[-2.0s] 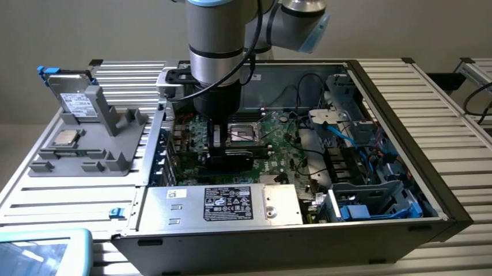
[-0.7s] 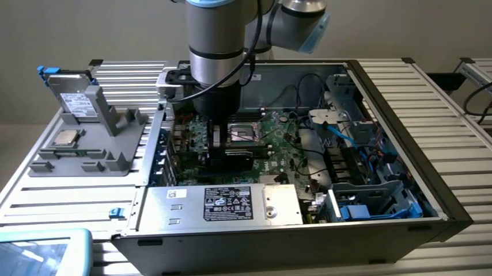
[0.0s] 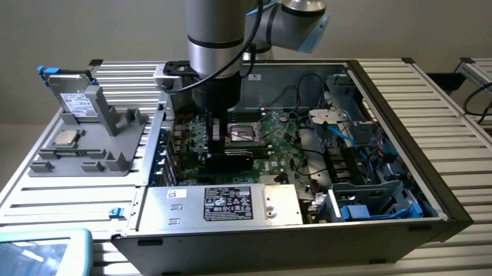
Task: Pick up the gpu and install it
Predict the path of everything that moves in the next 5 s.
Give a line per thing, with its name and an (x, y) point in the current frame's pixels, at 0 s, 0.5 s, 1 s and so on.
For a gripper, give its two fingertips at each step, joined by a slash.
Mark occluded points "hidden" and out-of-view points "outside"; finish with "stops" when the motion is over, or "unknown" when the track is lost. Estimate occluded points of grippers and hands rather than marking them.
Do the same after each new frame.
gripper: (220, 147)/(219, 159) (219, 144)/(219, 156) (219, 142)/(219, 154) (219, 145)/(219, 148) (219, 146)/(219, 147) (219, 146)/(219, 147) (219, 146)/(219, 147) (217, 146)/(217, 147) (212, 146)/(212, 147) (210, 147)/(210, 148) (209, 148)/(209, 148)

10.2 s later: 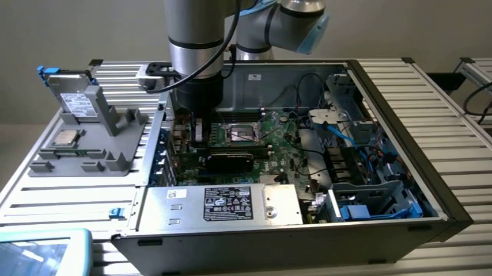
gripper: (206, 154)/(205, 154) (206, 153)/(206, 153) (205, 147)/(204, 147) (211, 144)/(211, 145) (223, 144)/(223, 145) (235, 144)/(235, 144) (240, 145)/(240, 145) (240, 148)/(240, 149) (241, 151)/(241, 152) (241, 152)/(241, 153) (240, 147)/(240, 148)

